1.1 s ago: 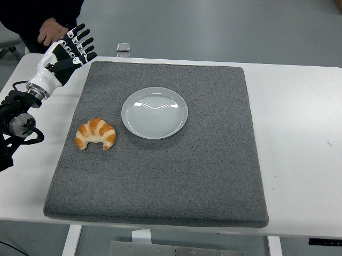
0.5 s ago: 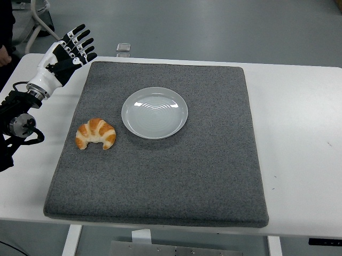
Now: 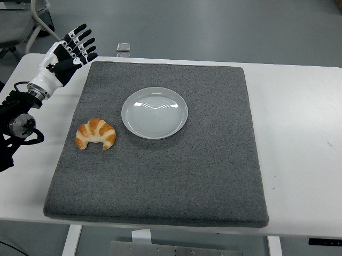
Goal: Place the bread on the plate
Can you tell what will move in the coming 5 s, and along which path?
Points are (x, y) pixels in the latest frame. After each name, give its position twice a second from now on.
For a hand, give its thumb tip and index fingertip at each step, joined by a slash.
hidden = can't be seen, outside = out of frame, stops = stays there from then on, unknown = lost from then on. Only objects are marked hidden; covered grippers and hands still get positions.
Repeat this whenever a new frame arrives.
croissant bread: (96, 133) (96, 133) (96, 133) (96, 133) (96, 133) (96, 133) (96, 133) (96, 133) (93, 128) (78, 101) (55, 36)
black and white robot hand: (97, 54)/(85, 25) (97, 53)/(86, 24) (98, 37)/(92, 1) (85, 61)/(95, 23) (76, 112)/(98, 68) (85, 129)/(107, 89) (97, 145)/(114, 107) (101, 148)/(116, 113) (99, 135)/(109, 119) (85, 108)/(95, 91) (63, 45)/(72, 25)

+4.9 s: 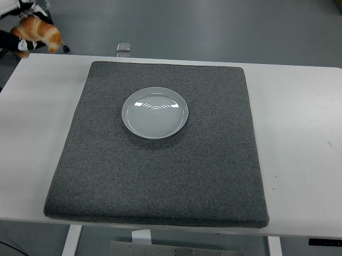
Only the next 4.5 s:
croissant bread: (36, 35) (125, 38) (154, 86) (153, 106) (151, 108) (152, 106) stops
black and white robot hand: (45, 44)/(53, 23) (132, 49)/(144, 28) (159, 94)/(170, 78) (158, 113)/(167, 99) (157, 116)/(166, 99) (155, 121)/(167, 87) (156, 88)/(165, 42) (144, 34)/(142, 0) outside (96, 29)/(90, 4)

